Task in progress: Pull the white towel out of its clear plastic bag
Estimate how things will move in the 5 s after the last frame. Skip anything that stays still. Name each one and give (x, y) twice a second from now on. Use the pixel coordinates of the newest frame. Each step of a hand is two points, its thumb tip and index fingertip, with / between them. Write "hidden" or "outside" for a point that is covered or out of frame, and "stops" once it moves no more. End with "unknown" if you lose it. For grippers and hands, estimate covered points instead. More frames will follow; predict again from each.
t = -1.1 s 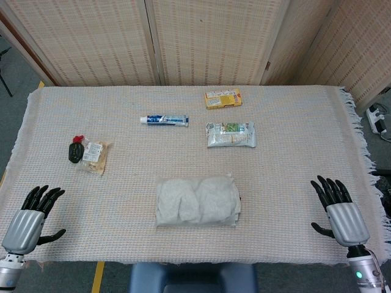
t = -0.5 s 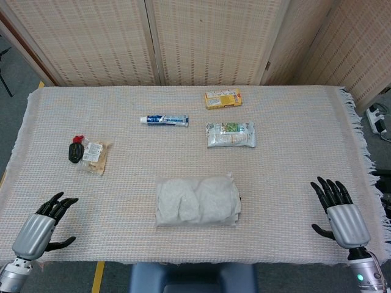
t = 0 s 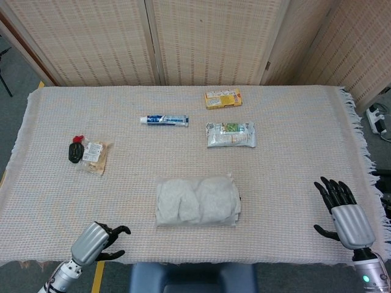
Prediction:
white towel: (198, 201) (198, 201) (198, 201) (198, 201) (198, 201) (199, 201) (198, 201) (198, 201) (197, 200) (196, 199) (211, 199)
clear plastic bag: (196, 201) (196, 201) (196, 201) (196, 201) (196, 201) (197, 201) (197, 201) (196, 201) (195, 200) (194, 199) (176, 194)
left hand: (124, 251)/(129, 233) (150, 239)/(153, 229) (157, 233)/(160, 223) (162, 229)/(165, 220) (162, 226)/(164, 221) (163, 226)/(164, 222) (163, 227)/(163, 223) (161, 224)/(162, 221) (159, 222)/(160, 218) (156, 218)/(157, 215) (136, 208)/(136, 205)
right hand: (315, 226)/(315, 183) (316, 225)/(316, 182) (316, 225)/(315, 181) (316, 225)/(317, 181) (316, 226)/(315, 183) (294, 222)/(292, 191) (263, 213)/(259, 200) (245, 206)/(240, 193) (237, 208)/(233, 194) (236, 208)/(232, 196) (259, 199)/(256, 190)

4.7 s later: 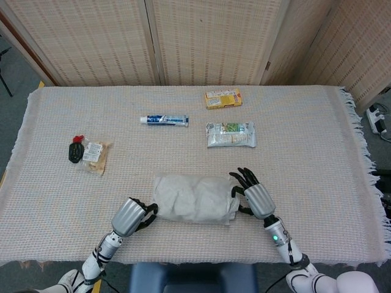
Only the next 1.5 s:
white towel: (196, 199) (222, 198) (243, 198) (247, 198)
clear plastic bag: (193, 198) (165, 192) (142, 187) (144, 189)
left hand: (155, 216)/(155, 213) (124, 203)/(123, 199) (100, 195)/(99, 187) (106, 206)/(107, 178)
right hand: (236, 206)/(233, 197) (274, 195)/(272, 186) (306, 187)/(305, 174) (309, 192)/(310, 159)

